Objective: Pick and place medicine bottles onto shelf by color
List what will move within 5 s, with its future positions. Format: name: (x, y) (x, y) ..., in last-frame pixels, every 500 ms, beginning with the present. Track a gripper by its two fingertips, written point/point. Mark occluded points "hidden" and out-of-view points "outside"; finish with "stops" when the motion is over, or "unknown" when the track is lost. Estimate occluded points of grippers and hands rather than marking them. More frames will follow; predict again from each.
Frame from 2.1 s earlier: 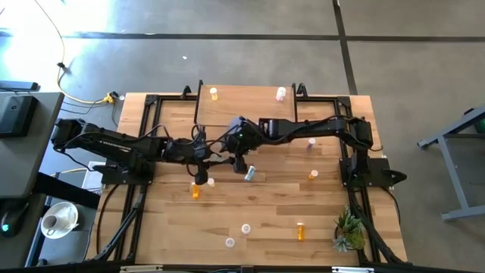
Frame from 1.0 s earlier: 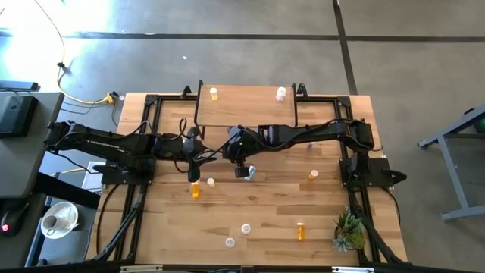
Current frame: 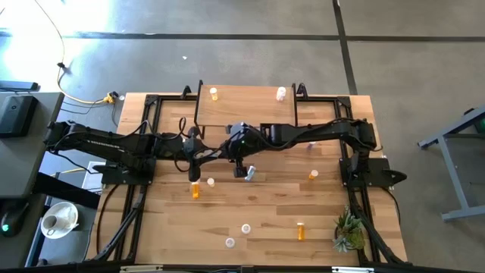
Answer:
light blue medicine bottle: (217, 152) (216, 152) (216, 152) (217, 151) (219, 150) (220, 143) (220, 140) (220, 138) (221, 136) stops
robot's left gripper: (217, 153)/(218, 157) (218, 153)/(218, 158) (218, 154)/(218, 158) (220, 152)/(220, 157) (220, 151)/(220, 156) (219, 144)/(220, 149) (220, 136)/(221, 140) (220, 136)/(221, 141) (221, 135)/(222, 139) stops
robot's right gripper: (219, 158)/(219, 158) (220, 158)/(220, 158) (221, 156)/(221, 156) (220, 156)/(220, 156) (222, 155)/(222, 155) (230, 142)/(230, 139) (224, 137)/(223, 127) (220, 139)/(219, 129) (220, 140)/(219, 131) (219, 138)/(218, 132) (219, 135)/(219, 128)

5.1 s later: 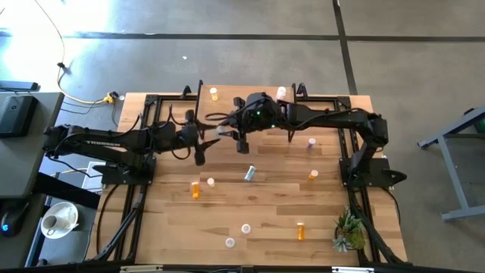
light blue medicine bottle: (221, 131) (233, 88) (242, 73) (237, 88) (236, 96) stops
robot's left gripper: (218, 127)/(221, 138) (202, 117)/(206, 128) (208, 139)/(208, 150) stops
robot's right gripper: (220, 132)/(220, 126) (230, 91)/(232, 85) (244, 68)/(246, 64) (234, 90)/(236, 86) (233, 97)/(235, 92) (234, 97)/(236, 92) (234, 97)/(237, 91) (244, 98)/(246, 92) (260, 136)/(260, 129) (280, 156)/(280, 149) (305, 157)/(308, 152)

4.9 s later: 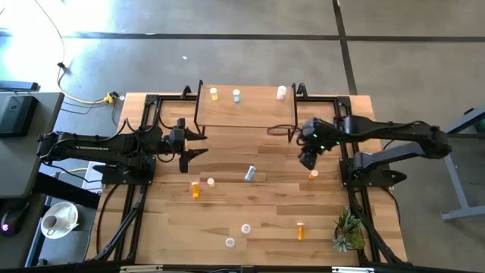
robot's right gripper: (299, 157)/(302, 151) (314, 164)/(319, 159) (316, 169)/(322, 164) (315, 173)/(321, 168) (316, 172)/(321, 165) (313, 170)/(317, 164) (311, 169)/(317, 162) (311, 177)/(318, 171) (311, 176)/(318, 170) (313, 177)/(317, 173) (304, 178)/(307, 175)

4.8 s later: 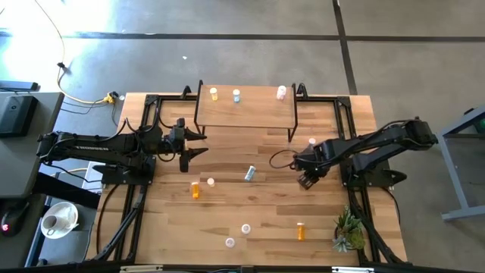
robot's right gripper: (311, 179)/(315, 176) (289, 167)/(292, 164) (271, 137)/(274, 133) (264, 105)/(267, 102) (268, 92)/(270, 88) (269, 95)/(272, 91) (264, 100)/(266, 96) stops

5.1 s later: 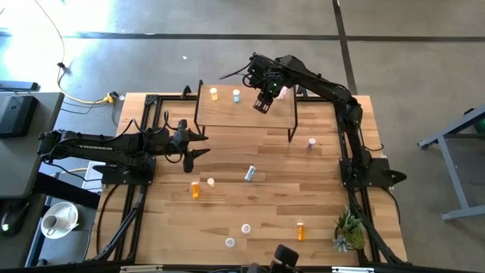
robot's right gripper: (264, 101)/(266, 96) (263, 101)/(265, 96) (262, 101)/(265, 96) (262, 101)/(266, 95) (260, 102)/(264, 95) (260, 101)/(264, 94) (261, 101)/(265, 94) (261, 101)/(265, 94) (265, 110)/(269, 103) (261, 113)/(265, 106) (261, 112)/(265, 105)

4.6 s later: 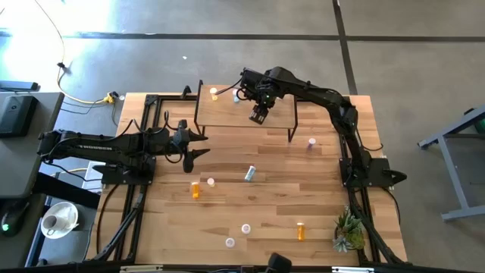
pale yellow medicine bottle: (211, 183) (211, 183) (211, 183) (211, 183) (211, 183) (211, 183) (211, 183) (211, 183) (211, 183) (211, 182) (219, 162)
robot's left gripper: (208, 139)/(210, 149) (209, 139)/(210, 149) (208, 140)/(210, 150) (207, 141)/(209, 151) (206, 154)/(206, 164) (204, 167)/(203, 177) (209, 174)/(208, 184) (212, 176)/(211, 186) (213, 177)/(213, 187) (213, 179)/(213, 184) (222, 161)/(221, 168)
robot's right gripper: (261, 112)/(264, 106) (263, 113)/(267, 106) (265, 119)/(268, 112) (279, 130)/(282, 122) (278, 145)/(282, 137) (271, 153)/(275, 145) stops

